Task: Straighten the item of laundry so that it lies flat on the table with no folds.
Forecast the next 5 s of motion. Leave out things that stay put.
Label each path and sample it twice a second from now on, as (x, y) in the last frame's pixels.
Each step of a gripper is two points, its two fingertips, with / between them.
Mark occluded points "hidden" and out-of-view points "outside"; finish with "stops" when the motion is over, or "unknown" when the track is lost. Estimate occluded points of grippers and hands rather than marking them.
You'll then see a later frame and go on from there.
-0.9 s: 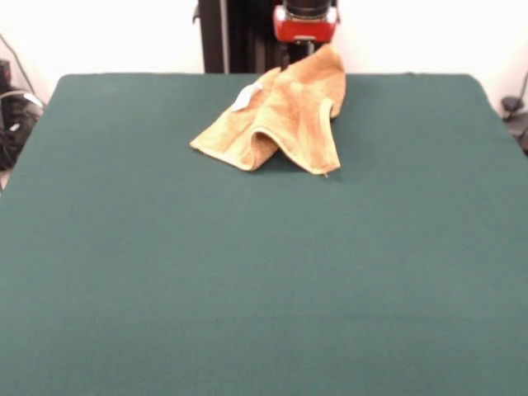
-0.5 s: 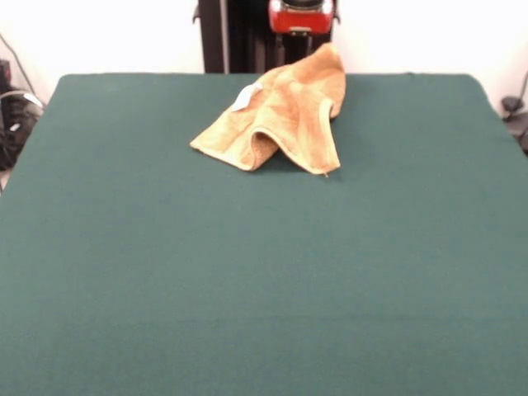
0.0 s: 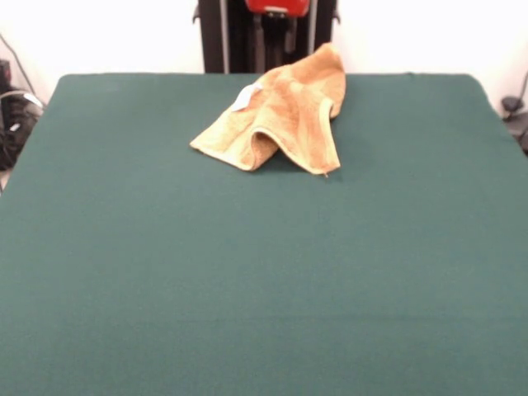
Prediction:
gripper: (285, 49)/(262, 46) (285, 48)/(262, 45) (290, 50)/(267, 47) (296, 55)/(272, 53) (299, 64)/(275, 61) (304, 74)/(280, 71) (307, 84)/(282, 81) (311, 93)/(285, 90) (320, 103)/(294, 103) (325, 112)/(299, 112) (329, 117)/(304, 118)

